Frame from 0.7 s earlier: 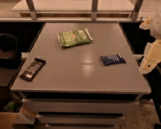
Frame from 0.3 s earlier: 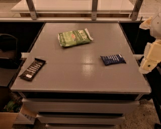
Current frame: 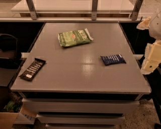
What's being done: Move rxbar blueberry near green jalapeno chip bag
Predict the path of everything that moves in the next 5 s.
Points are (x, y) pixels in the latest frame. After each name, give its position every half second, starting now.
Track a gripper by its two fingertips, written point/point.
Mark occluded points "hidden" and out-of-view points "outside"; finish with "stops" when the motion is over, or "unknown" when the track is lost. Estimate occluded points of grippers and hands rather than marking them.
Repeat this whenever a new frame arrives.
dark blue RXBAR blueberry bar: (113, 60) (113, 60) (113, 60) (113, 60) (113, 60) (113, 60) (113, 60) (113, 57) (114, 55) (114, 50) (113, 45)
white robot gripper with cream fingers: (137, 27)/(143, 73) (124, 33)/(138, 74) (113, 36)/(131, 73) (110, 39)/(128, 71) (108, 42)/(125, 71) (107, 47)/(122, 72) (107, 52)/(120, 71) (108, 51)/(118, 66) (110, 51)/(116, 61) (111, 46)/(115, 54) (110, 41)/(114, 49)

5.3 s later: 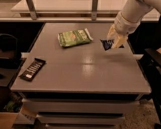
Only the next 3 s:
dark blue RXBAR blueberry bar: (112, 44) (103, 42) (95, 40) (91, 40) (89, 39) (88, 39) (89, 44)
white robot gripper with cream fingers: (108, 40)/(113, 48) (100, 37)/(104, 45) (92, 35)/(96, 44) (87, 35)/(93, 44) (85, 35)/(90, 43) (84, 33)/(90, 42) (84, 33)/(91, 43)

